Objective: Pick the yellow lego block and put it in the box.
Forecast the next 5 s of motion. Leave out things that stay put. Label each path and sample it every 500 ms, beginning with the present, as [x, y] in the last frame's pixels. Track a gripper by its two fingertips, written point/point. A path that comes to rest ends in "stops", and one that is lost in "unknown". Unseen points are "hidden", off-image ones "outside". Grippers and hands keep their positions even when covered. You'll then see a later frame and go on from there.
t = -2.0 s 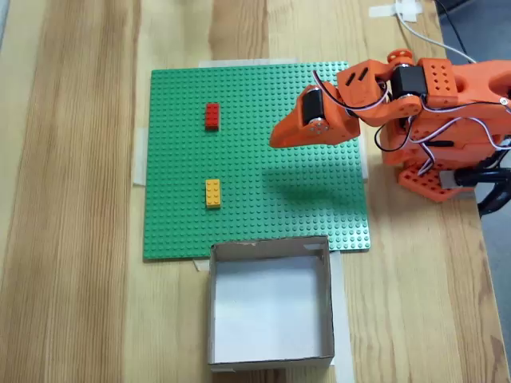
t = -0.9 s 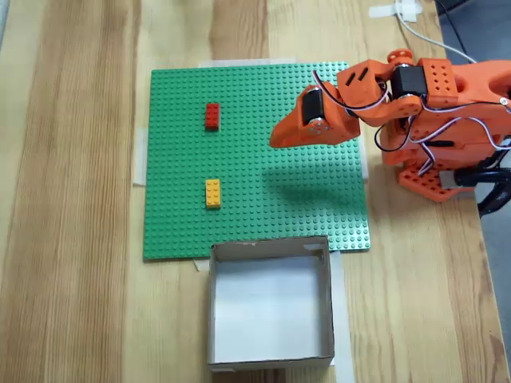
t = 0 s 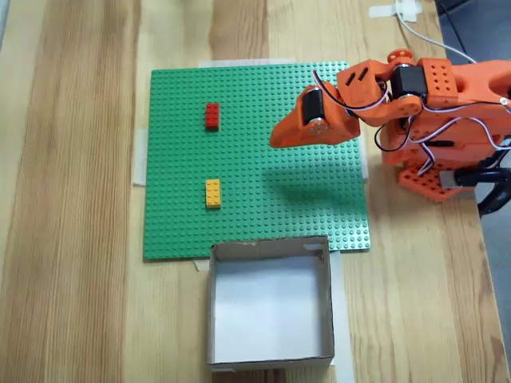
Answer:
gripper: [276, 151]/[276, 151] [276, 151]/[276, 151] [275, 152]/[275, 152] [280, 149]/[280, 149] [277, 140]/[277, 140] [267, 132]/[267, 132] [258, 133]/[258, 133] [239, 141]/[239, 141] [225, 155]/[225, 155] [221, 172]/[221, 172] [223, 179]/[217, 178]

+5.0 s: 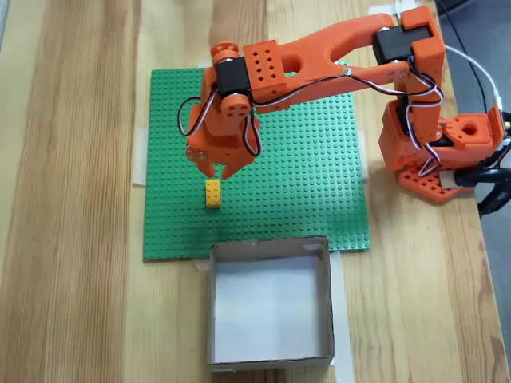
gripper: [223, 179]/[217, 178] [218, 184]/[203, 182] [216, 185]/[202, 185] [217, 182]/[196, 182] [221, 182]/[197, 183] [224, 179]/[200, 180] [229, 180]/[204, 181] [236, 180]/[212, 182] [237, 187]/[212, 188] stops

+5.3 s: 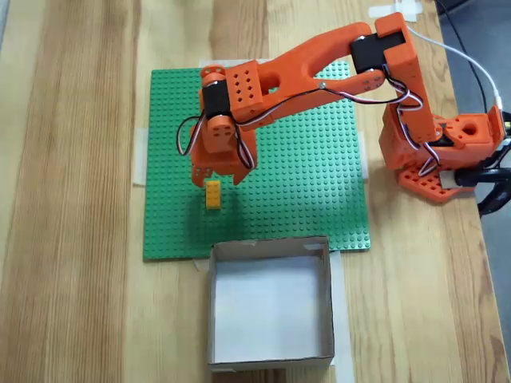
yellow lego block: [213, 195] [213, 195] [213, 195] [213, 195] [214, 195] [215, 195] [216, 195] [214, 194] [222, 191] [220, 184] [218, 176]
gripper: [236, 186]/[210, 187] [235, 185]/[209, 186] [236, 189]/[210, 190] [236, 191]/[210, 192] [234, 193]/[209, 194] [232, 194]/[211, 194] [231, 195]/[215, 196] [229, 194]/[219, 194] [232, 191]/[222, 191] [228, 178]/[218, 179] [222, 173]/[211, 173]

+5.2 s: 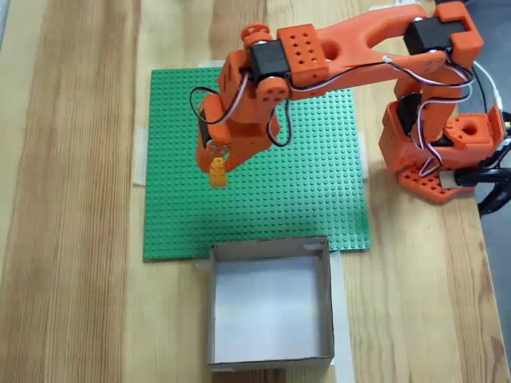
yellow lego block: [217, 172] [237, 207] [279, 266] [282, 290] [269, 307] [275, 311] [264, 318] stops
gripper: [224, 174]/[212, 174] [240, 204]/[229, 206] [279, 262]/[269, 266] [283, 281]/[273, 287] [272, 297]/[261, 302] [278, 301]/[267, 306] [274, 302]/[256, 310] [261, 297]/[242, 304] [241, 245]/[227, 246] [230, 149]/[225, 147] [250, 113]/[249, 113]

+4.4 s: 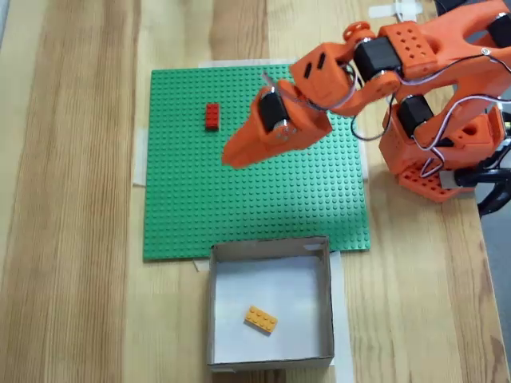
gripper: [230, 168]/[223, 166] [246, 116]/[244, 115] [266, 127]/[266, 127] [274, 140]/[274, 140] [280, 148]/[280, 148] stops

